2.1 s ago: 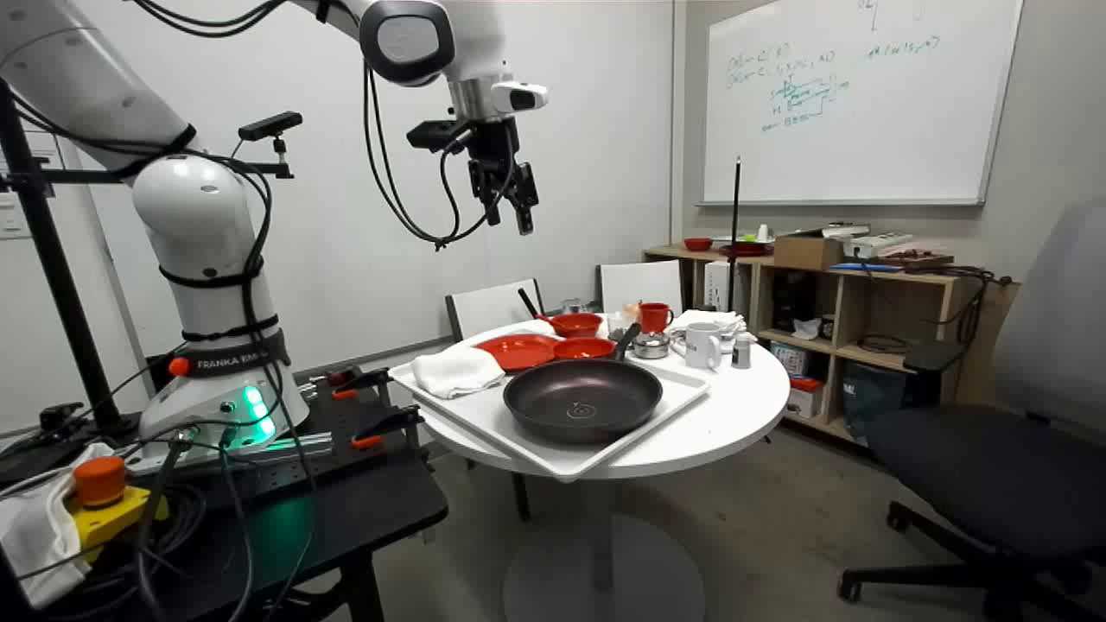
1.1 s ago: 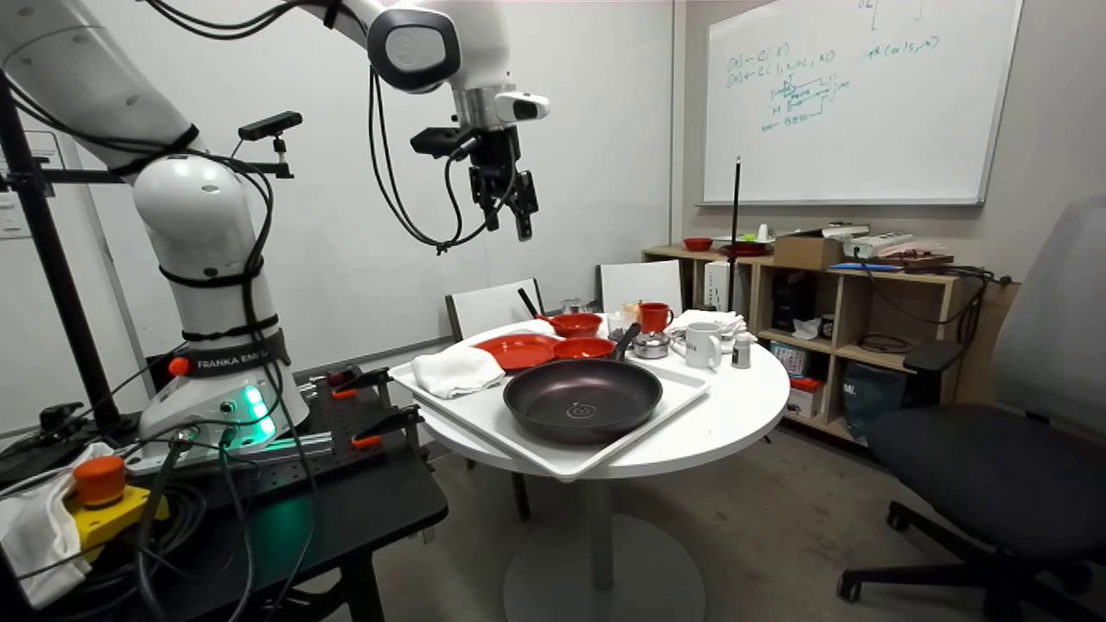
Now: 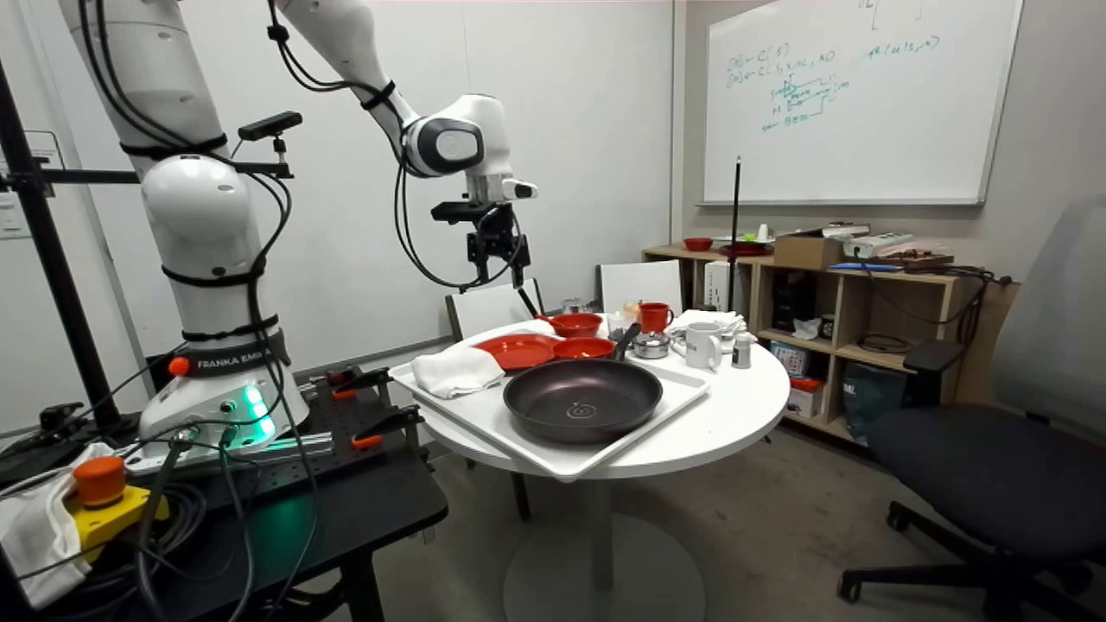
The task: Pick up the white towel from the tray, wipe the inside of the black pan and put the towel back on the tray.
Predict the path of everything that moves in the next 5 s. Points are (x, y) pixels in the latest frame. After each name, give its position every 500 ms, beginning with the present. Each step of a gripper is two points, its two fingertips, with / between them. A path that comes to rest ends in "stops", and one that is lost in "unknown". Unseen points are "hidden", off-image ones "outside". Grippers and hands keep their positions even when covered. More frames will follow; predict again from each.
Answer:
gripper: (518, 288)/(487, 284) (500, 298)/(469, 295) (485, 307)/(454, 302) (477, 310)/(446, 302) (476, 310)/(445, 303) (476, 310)/(445, 303) (476, 319)/(446, 311) (473, 339)/(443, 332) (462, 354)/(434, 348) (472, 369)/(445, 365) (465, 383)/(444, 379)

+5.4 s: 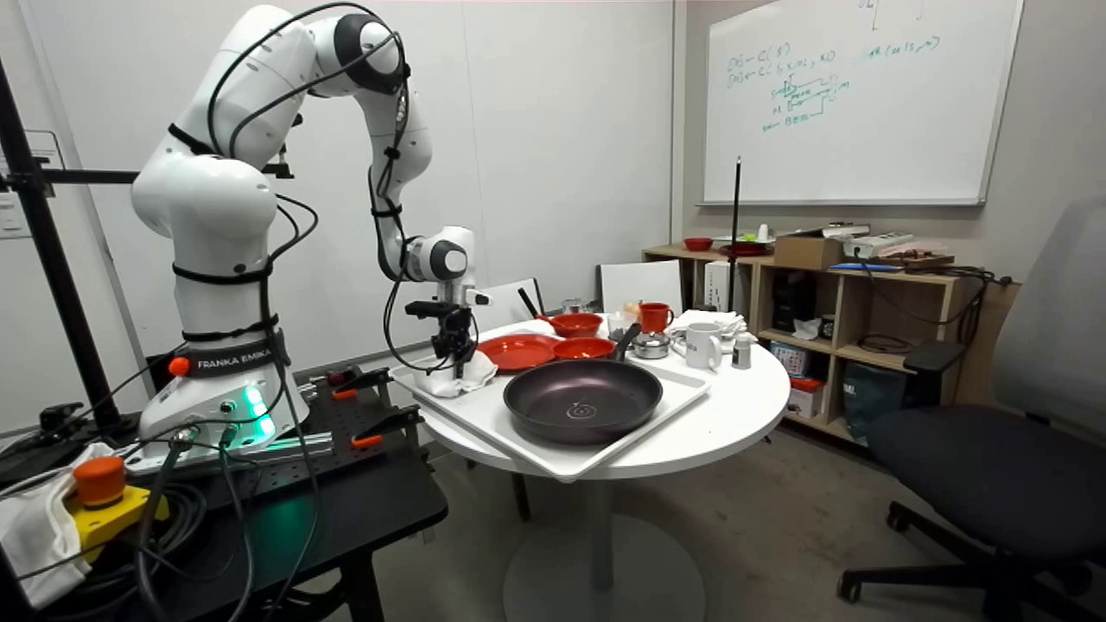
white towel: (456, 373) (458, 336) (459, 299) (497, 273) (532, 271) (552, 292) (560, 317) (565, 330) (569, 337) (578, 372) (582, 396)
gripper: (458, 380)/(449, 378) (447, 352)/(442, 352) (454, 303)/(449, 302) (494, 274)/(490, 272) (534, 272)/(531, 268) (552, 302)/(550, 298) (562, 333)/(562, 329) (561, 334)/(562, 330) (564, 341)/(565, 337) (581, 377)/(582, 374) (577, 413)/(578, 410)

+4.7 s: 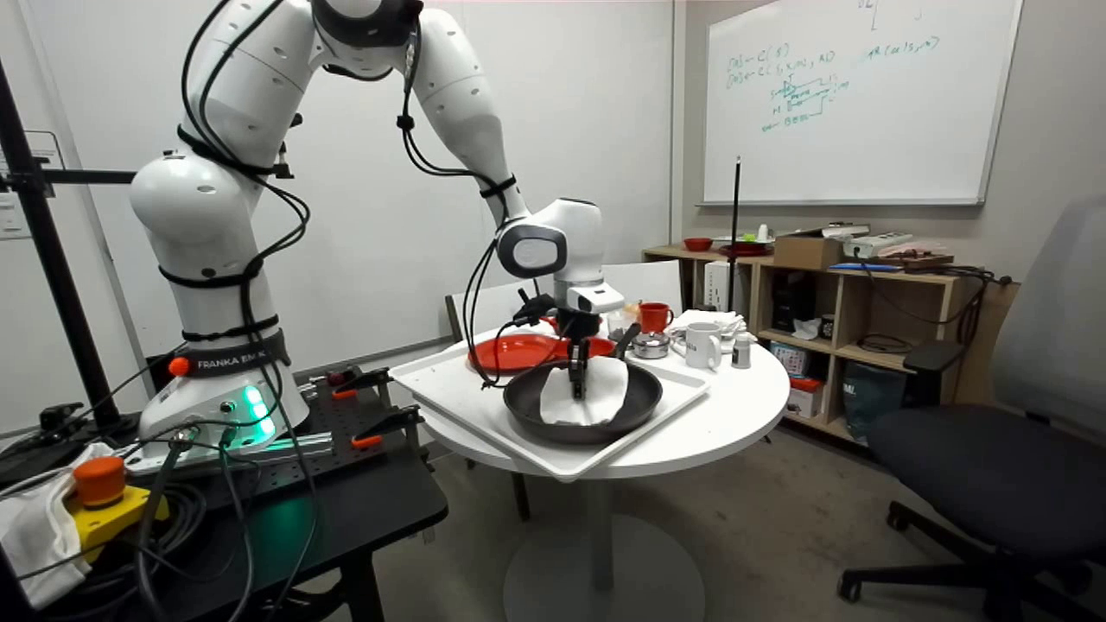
white towel: (582, 390) (582, 400) (605, 400) (615, 396) (615, 387) (615, 371) (591, 371) (577, 387) (575, 392) (583, 389) (596, 385)
gripper: (580, 399)/(581, 395) (578, 418)/(578, 414) (605, 419)/(605, 415) (614, 408)/(613, 404) (620, 397)/(618, 392) (615, 378)/(612, 373) (588, 376)/(584, 370) (573, 397)/(570, 391) (572, 405)/(569, 400) (578, 400)/(575, 396) (592, 392)/(589, 388)

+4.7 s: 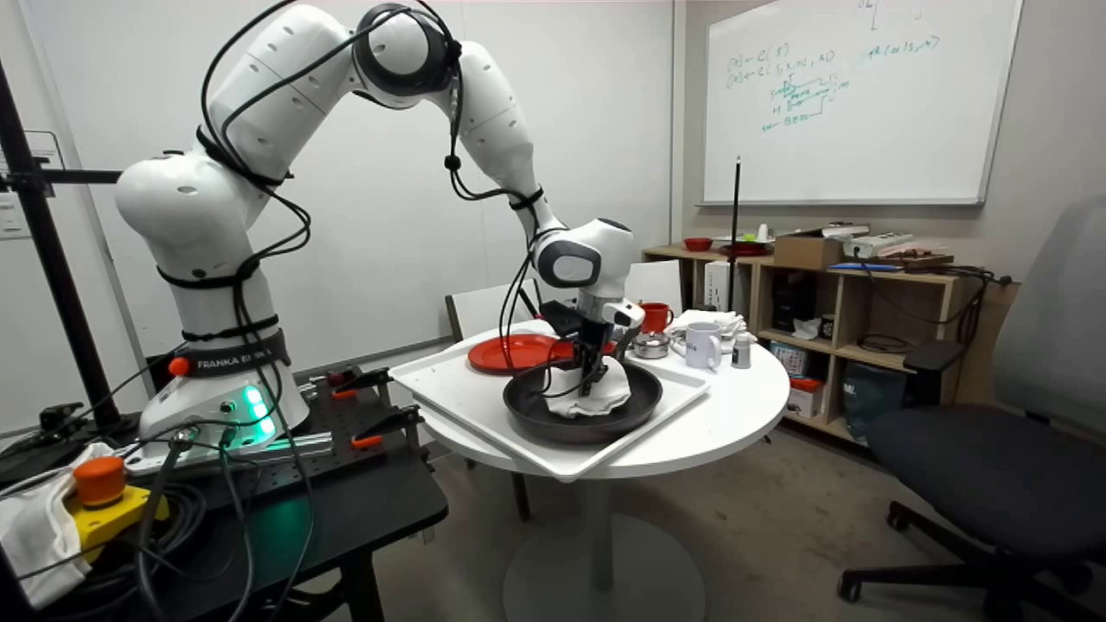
white towel: (588, 387) (604, 384) (622, 394) (617, 391) (612, 389) (580, 390) (548, 390) (543, 402) (575, 403) (595, 399) (616, 392)
gripper: (584, 396)/(580, 392) (602, 394)/(599, 390) (627, 403)/(624, 398) (629, 405)/(626, 400) (613, 398)/(610, 394) (585, 392)/(581, 390) (546, 399)/(540, 396) (535, 418)/(530, 415) (576, 431)/(571, 427) (598, 423)/(593, 420) (620, 411)/(615, 409)

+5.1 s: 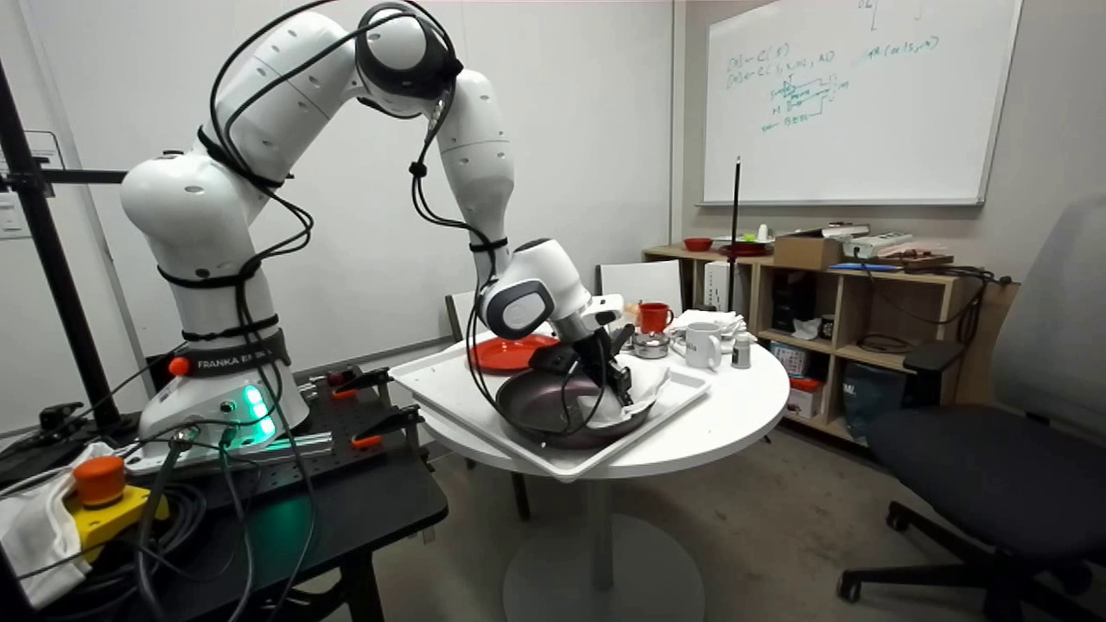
white towel: (622, 390) (654, 355) (662, 321) (629, 320) (587, 359) (565, 388) (558, 398) (555, 404) (559, 403) (576, 397) (581, 398)
gripper: (630, 405)/(624, 404) (663, 366)/(657, 365) (666, 328)/(660, 327) (640, 303)/(634, 302) (586, 367)/(581, 365) (563, 401)/(558, 399) (553, 416)/(549, 413) (542, 414)/(537, 410) (551, 414)/(545, 410) (573, 405)/(568, 401) (577, 403)/(571, 399)

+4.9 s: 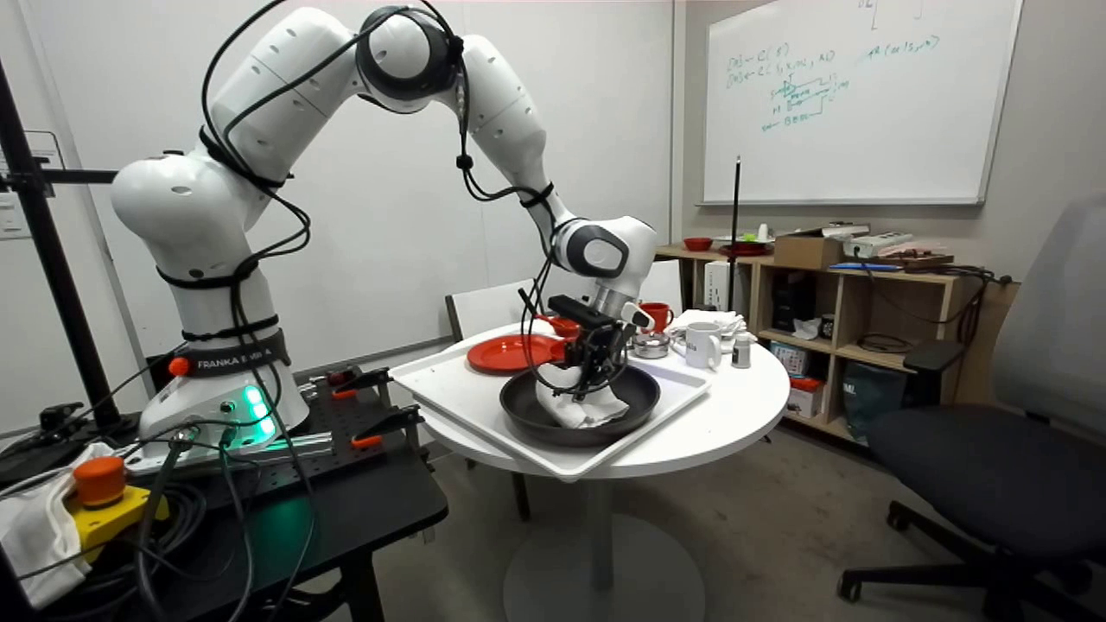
white towel: (581, 397) (583, 399) (591, 397) (605, 396) (619, 394) (631, 389) (634, 383) (636, 366) (634, 328) (590, 308) (535, 321)
gripper: (577, 403)/(571, 399) (578, 411)/(573, 407) (587, 408)/(582, 404) (601, 405)/(596, 401) (624, 401)/(619, 398) (642, 399)/(636, 396) (644, 390)/(638, 387) (639, 372)/(633, 369) (643, 330)/(637, 328) (589, 314)/(583, 312) (536, 326)/(530, 325)

